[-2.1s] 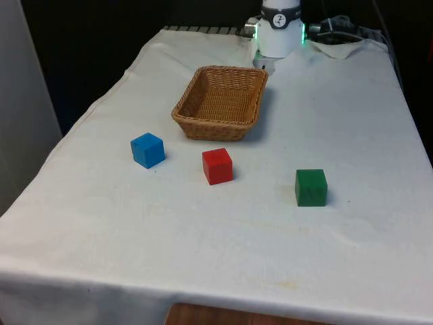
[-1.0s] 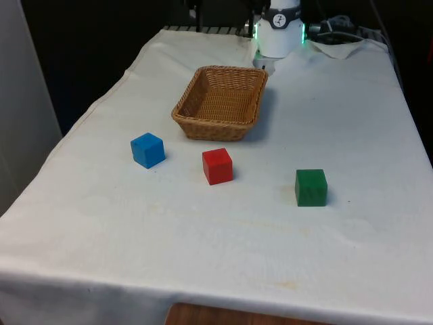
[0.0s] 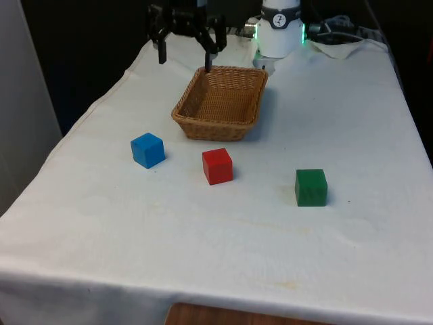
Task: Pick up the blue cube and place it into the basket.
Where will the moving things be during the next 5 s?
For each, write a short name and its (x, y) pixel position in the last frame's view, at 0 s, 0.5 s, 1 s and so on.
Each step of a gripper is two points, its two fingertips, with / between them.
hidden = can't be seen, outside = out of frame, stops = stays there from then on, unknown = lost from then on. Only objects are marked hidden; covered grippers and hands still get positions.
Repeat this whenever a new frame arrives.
blue cube: (148, 150) (148, 150) (148, 150) (148, 150) (148, 150) (148, 150) (148, 150) (147, 150) (146, 150) (145, 147) (141, 132)
black robot gripper: (162, 62)/(208, 71) (150, 79)/(192, 90) (138, 97)/(177, 109) (125, 114)/(162, 129) (122, 128)/(157, 144) (122, 138)/(155, 154) (128, 139)/(161, 157) (131, 142)/(160, 157) (134, 145)/(157, 158) (136, 144)/(154, 155) (133, 129)/(151, 140)

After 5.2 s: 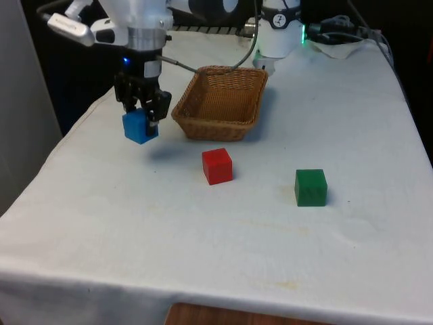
blue cube: (140, 126) (142, 104) (144, 82) (154, 64) (168, 54) (181, 49) (195, 55) (209, 60) (220, 64) (226, 73) (226, 87)
black robot gripper: (132, 123)/(150, 134) (133, 101)/(153, 112) (134, 79)/(156, 90) (143, 62)/(166, 72) (158, 52)/(181, 61) (170, 48)/(194, 56) (184, 53)/(207, 60) (198, 58)/(221, 64) (209, 63)/(232, 68) (216, 73)/(238, 77) (216, 88)/(238, 91)

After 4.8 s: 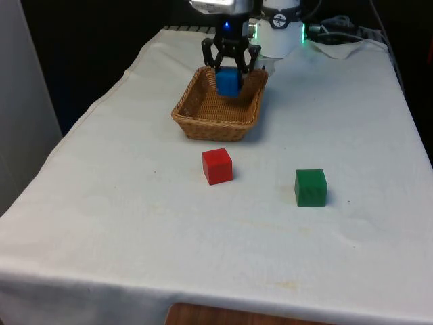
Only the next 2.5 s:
blue cube: (229, 82) (221, 95) (220, 98) stops
black robot gripper: (219, 83)/(241, 86) (211, 95)/(233, 98) (206, 95)/(233, 99) (202, 93)/(235, 98) (198, 81)/(235, 87) (195, 70)/(232, 77)

